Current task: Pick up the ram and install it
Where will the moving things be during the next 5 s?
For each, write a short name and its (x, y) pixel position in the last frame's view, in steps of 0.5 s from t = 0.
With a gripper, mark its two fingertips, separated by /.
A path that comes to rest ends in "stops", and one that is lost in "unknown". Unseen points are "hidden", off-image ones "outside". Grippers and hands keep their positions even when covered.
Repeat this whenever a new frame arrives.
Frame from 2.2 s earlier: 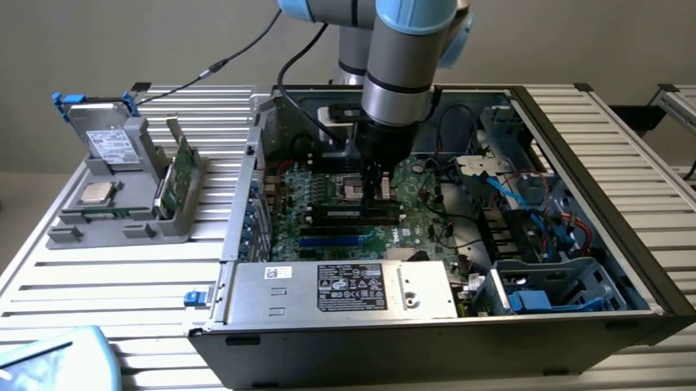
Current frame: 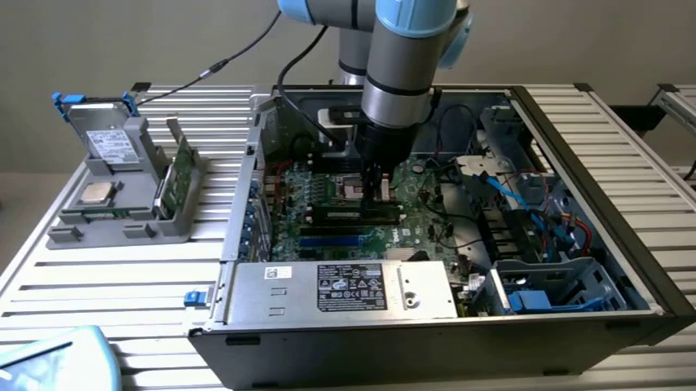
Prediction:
gripper: (366, 212)/(366, 214) (366, 213)/(366, 214) (366, 213)/(366, 214) (366, 212)/(366, 215) (365, 208)/(367, 219) (364, 205)/(367, 220) (360, 202)/(363, 216) (354, 198)/(356, 213) (353, 196)/(355, 210) (353, 200)/(354, 206) (354, 203)/(354, 203)

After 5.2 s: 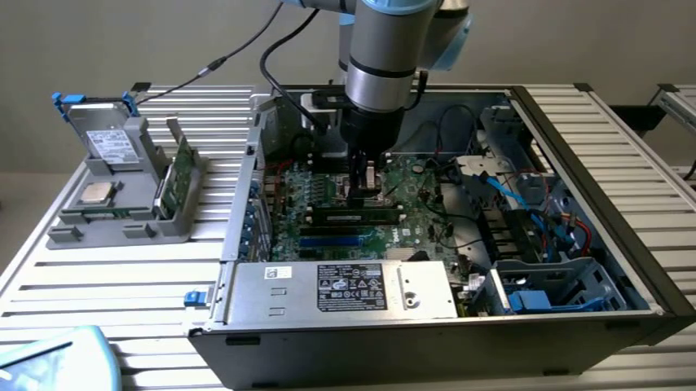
gripper: (354, 203)/(354, 203) (354, 203)/(354, 203) (354, 203)/(354, 203) (363, 204)/(363, 204) (371, 205)/(371, 205) stops

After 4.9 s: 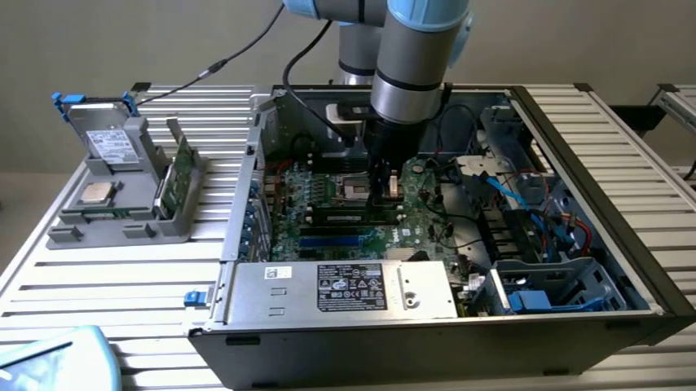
gripper: (373, 210)/(373, 210) (373, 210)/(373, 210) (371, 210)/(372, 210) (368, 209)/(369, 210) (368, 204)/(368, 205) (361, 204)/(361, 204) (355, 204)/(355, 204) (351, 205)/(351, 205) stops

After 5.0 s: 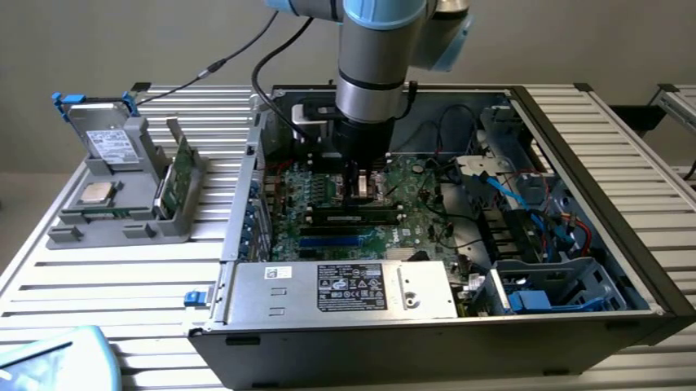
gripper: (348, 210)/(349, 210) (348, 211)/(348, 211) (348, 209)/(348, 209) (348, 205)/(349, 205) (351, 202)/(351, 202) (353, 198)/(353, 198) stops

